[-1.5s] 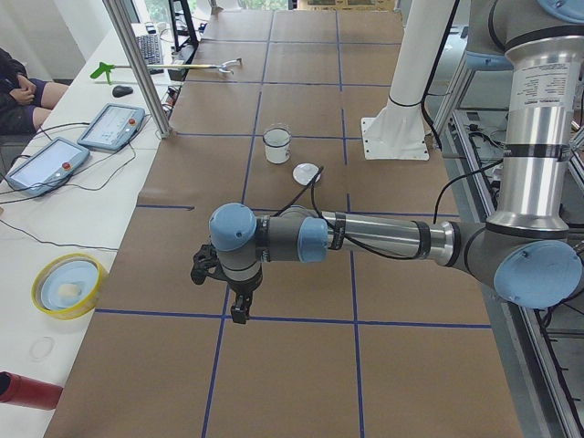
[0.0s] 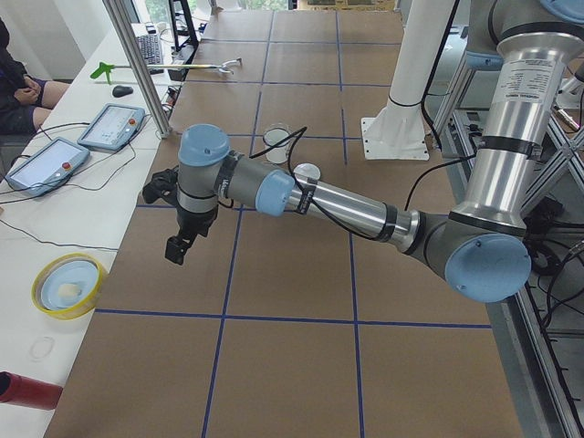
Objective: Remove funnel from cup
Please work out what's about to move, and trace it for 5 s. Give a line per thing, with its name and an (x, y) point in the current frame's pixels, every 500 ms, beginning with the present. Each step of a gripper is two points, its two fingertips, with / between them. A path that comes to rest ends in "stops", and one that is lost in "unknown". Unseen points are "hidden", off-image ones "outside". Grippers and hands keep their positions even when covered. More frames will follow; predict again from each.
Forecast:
clear glass funnel: (277, 136) (277, 136) (277, 136) (277, 136) (277, 136) (277, 136) (276, 135) (276, 135) (262, 125) (249, 114) (236, 111)
robot's left gripper: (180, 262)/(203, 236) (172, 212)/(192, 187) (207, 154)/(217, 132) (246, 121)/(244, 102) (265, 120)/(260, 105) (274, 130)/(270, 119) (274, 130)/(272, 125) (273, 127)/(273, 126) (276, 113)/(276, 113) (259, 94)/(259, 93) (221, 97)/(221, 97)

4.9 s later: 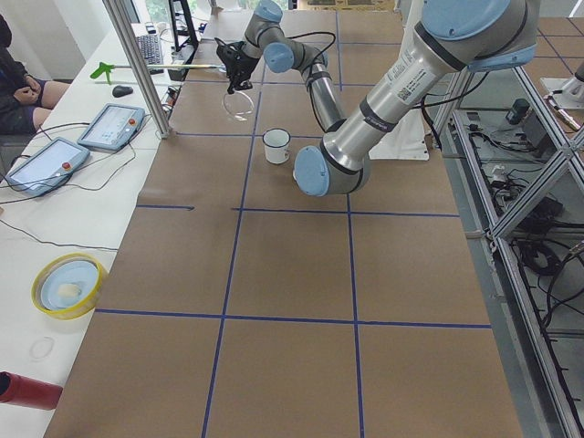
clear glass funnel: (238, 106) (227, 129) (215, 152) (206, 171) stops
robot's left gripper: (230, 94)/(230, 94) (195, 122)/(195, 121) (194, 153)/(194, 152) (198, 159)/(198, 158) (200, 159)/(198, 158) (205, 155)/(197, 143) (236, 148)/(231, 127) (263, 145)/(262, 127) (290, 151)/(290, 134) (302, 169)/(303, 152) (303, 175)/(303, 159)

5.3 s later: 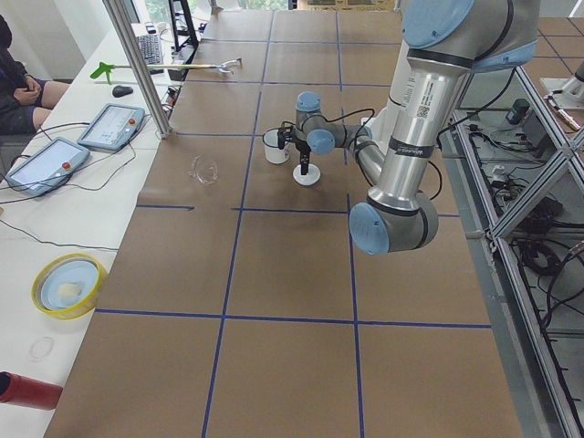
white round lid: (307, 173) (307, 173) (303, 167) (298, 156) (292, 145) (281, 139) (271, 133) (272, 133) (276, 134) stops
robot's left gripper: (304, 175)/(304, 160) (304, 175)/(305, 161) (306, 173)/(306, 166) (308, 165)/(308, 159) (290, 143)/(289, 136) (271, 132)/(269, 126) (268, 131)/(267, 125) (273, 132)/(272, 126) (277, 133)/(275, 127) stops

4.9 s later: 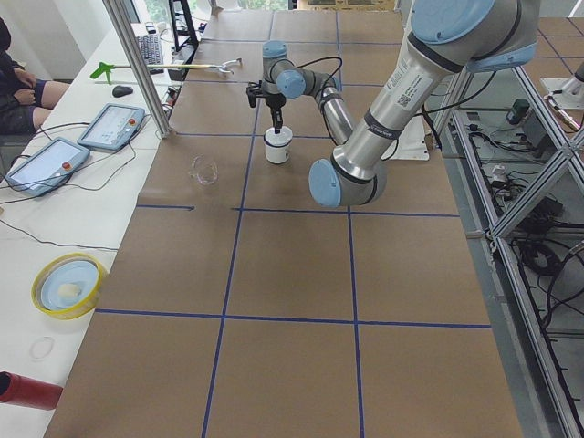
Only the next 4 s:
robot's left gripper: (278, 134)/(276, 128) (278, 133)/(276, 128) (278, 135)/(274, 122) (275, 134)/(271, 118) (262, 132)/(261, 114) (209, 167)/(221, 148) (202, 264)/(218, 236) (245, 318)/(254, 285) (250, 322)/(259, 289)

